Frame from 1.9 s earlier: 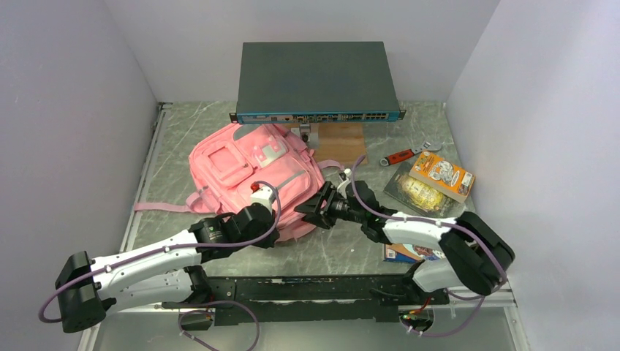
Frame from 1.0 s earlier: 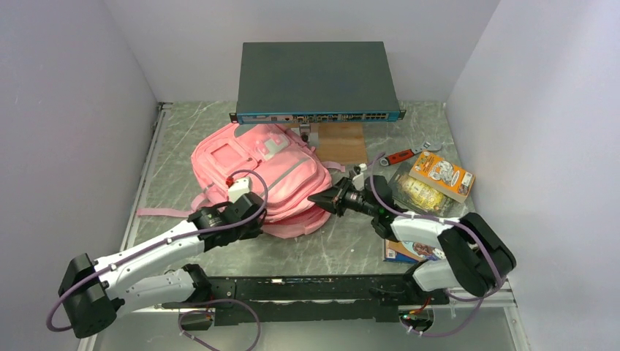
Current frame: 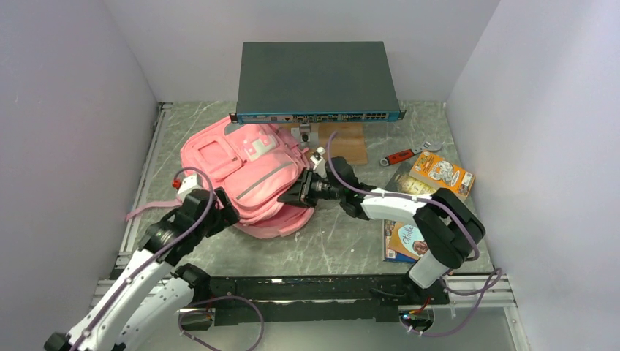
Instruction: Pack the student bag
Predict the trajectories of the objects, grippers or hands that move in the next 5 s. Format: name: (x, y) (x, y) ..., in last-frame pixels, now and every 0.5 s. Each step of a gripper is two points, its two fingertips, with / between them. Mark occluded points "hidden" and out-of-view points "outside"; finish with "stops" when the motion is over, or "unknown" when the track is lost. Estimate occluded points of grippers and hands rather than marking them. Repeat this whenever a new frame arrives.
thick orange book: (442, 175) (442, 175) (442, 175) (442, 175) (442, 175) (439, 173) (422, 166) (367, 179) (337, 185) (332, 184) (328, 183)
robot's left gripper: (210, 225)/(236, 212) (243, 191)/(268, 191) (267, 168)/(288, 179) (272, 167)/(292, 183) (270, 169)/(290, 185) (270, 169)/(290, 185) (270, 170)/(290, 186) (298, 183)/(317, 209) (330, 186)/(349, 211) (338, 184)/(353, 206) (341, 192)/(343, 195)
robot's right gripper: (278, 199)/(280, 200) (326, 191)/(345, 192) (434, 185)/(445, 209) (460, 195)/(460, 221) (463, 191)/(463, 209) (460, 195)/(460, 196) (450, 170)/(451, 171) (398, 169)/(399, 171) (368, 180)/(368, 182) (366, 183)/(367, 186) (365, 181)/(369, 187)

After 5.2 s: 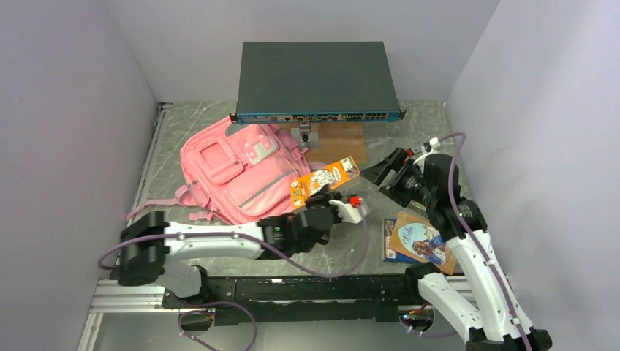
pink backpack: (248, 178) (248, 178) (248, 178) (248, 178) (248, 178) (247, 178) (247, 179) (252, 184) (261, 189) (266, 192) (263, 194)
thick orange book: (326, 182) (325, 188) (324, 195) (332, 203) (350, 206) (340, 217) (319, 213) (301, 197) (285, 187) hidden hidden
robot's left gripper: (330, 188)/(332, 191) (322, 201)/(323, 205) (324, 203)/(325, 208) (298, 178)/(316, 206) (280, 204)/(293, 216) (284, 211)/(284, 211) (274, 185)/(274, 185) (280, 182)/(280, 182) (287, 185)/(287, 185) stops
robot's right gripper: (363, 172)/(381, 188) (347, 171)/(359, 190) (345, 183)/(351, 199) (353, 196)/(355, 199) (369, 197)/(373, 199) (360, 206)/(363, 208) (335, 203)/(336, 207) (320, 190)/(321, 194) (300, 176)/(301, 180) (285, 166)/(287, 170) (265, 170)/(267, 172)

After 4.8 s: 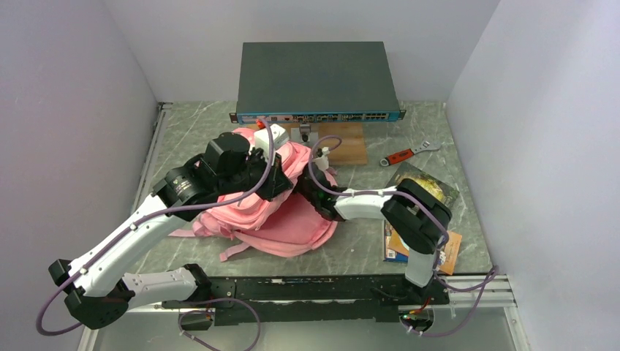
pink backpack: (264, 193) (260, 198) (261, 197) (260, 199) (253, 196) (245, 193) stops
tan Othello book: (424, 243) (424, 243) (424, 243) (424, 243) (424, 243) (424, 243) (424, 243) (417, 240) (399, 232) (386, 225) (382, 223)
blue book: (415, 241) (415, 241) (415, 241) (415, 241) (415, 241) (415, 241) (415, 241) (411, 240) (399, 235) (388, 231) (385, 229)
robot's left gripper: (293, 185)/(293, 185) (286, 188)/(286, 188) (288, 188)/(288, 188) (280, 188)/(280, 188) (275, 191)/(275, 191) (276, 198)/(276, 198) (279, 199)/(279, 199) (284, 210)/(284, 210) (283, 211)/(283, 211) (283, 212)/(285, 213) (307, 213)/(324, 226)
robot's right gripper: (270, 169)/(272, 172) (269, 179)/(271, 181) (259, 179)/(261, 182) (272, 184)/(285, 192) (312, 203)/(331, 203) (401, 184)/(423, 201) (443, 204)/(455, 229) (453, 222)/(462, 250) (438, 219)/(448, 246) (395, 189)/(416, 208) (387, 201)/(410, 215)

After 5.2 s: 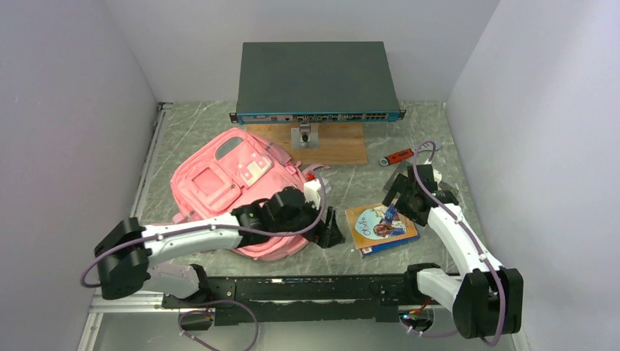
tan Othello book: (382, 223) (382, 223) (381, 223) (381, 223) (375, 216) (367, 204) (328, 183) (316, 184) (329, 195) (353, 192) (369, 194)
robot's left gripper: (326, 226)/(344, 238) (339, 234)/(357, 234) (352, 237)/(359, 235) (349, 242)/(361, 237) (355, 239)/(360, 237) (345, 218)/(345, 218) (298, 199)/(298, 199) (287, 208)/(287, 208) (287, 209)/(287, 209) (275, 208)/(294, 216) (291, 223)/(302, 232)
robot's right gripper: (388, 204)/(411, 217) (386, 205)/(409, 219) (382, 205)/(405, 219) (380, 205)/(403, 218) (379, 205)/(401, 218) (371, 201)/(395, 211) (354, 187)/(371, 193) (341, 187)/(345, 191) (339, 201)/(339, 201) (358, 187)/(358, 187) (382, 199)/(383, 199)

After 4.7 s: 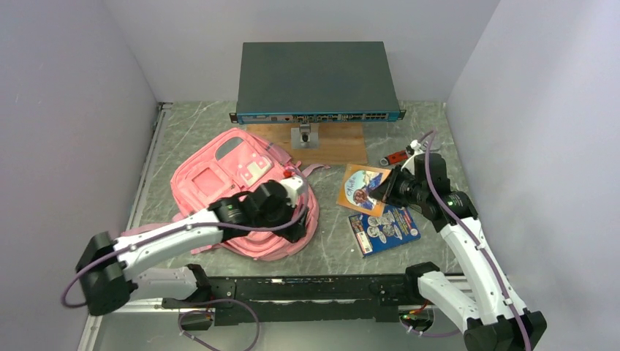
tan Othello book: (365, 190) (372, 199) (347, 206) (311, 207) (287, 199) (271, 195) (270, 196) (271, 196) hidden hidden hidden
robot's left gripper: (287, 221)/(304, 233) (290, 223)/(296, 228) (287, 203)/(287, 203) (277, 178)/(277, 178) (274, 179)/(274, 179) (272, 176)/(272, 176) (272, 177)/(272, 177) (272, 178)/(272, 178) (270, 179)/(270, 179) stops
robot's right gripper: (372, 194)/(372, 194) (384, 202)/(385, 202) (356, 209)/(356, 210) (320, 209)/(320, 210) (281, 191)/(281, 191) (256, 185)/(261, 190) (263, 196)/(274, 206) (267, 202)/(270, 204) (256, 197)/(258, 199) (254, 200)/(264, 204) (257, 191)/(272, 199)

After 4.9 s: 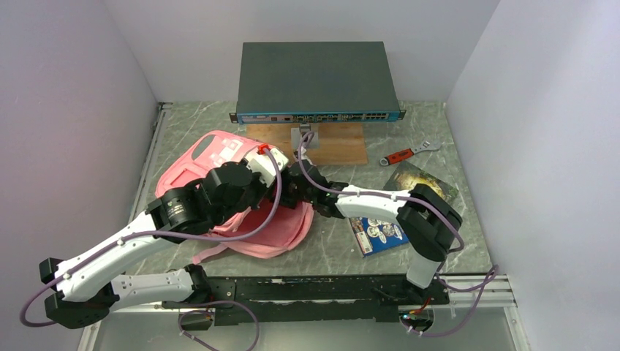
blue book: (385, 229) (385, 229) (385, 229) (385, 229) (385, 229) (385, 229) (385, 229) (385, 229) (385, 229) (377, 229) (368, 227)
robot's left gripper: (266, 178)/(266, 178) (267, 177)/(267, 177) (269, 178)/(269, 178) (271, 178)/(271, 178) (271, 179)/(271, 179) (271, 180)/(271, 180) (273, 187)/(273, 187) (283, 218)/(287, 221) (311, 211)/(334, 224) (336, 239)/(360, 240) (338, 240)/(349, 238)
robot's right gripper: (256, 192)/(271, 199) (260, 186)/(268, 192) (262, 192)/(272, 198) (262, 191)/(262, 191) (250, 194)/(250, 194) (245, 190)/(248, 192) (281, 199)/(292, 201) (387, 191)/(402, 203) (415, 215)/(427, 231) (399, 214)/(411, 227) (391, 215)/(402, 228)

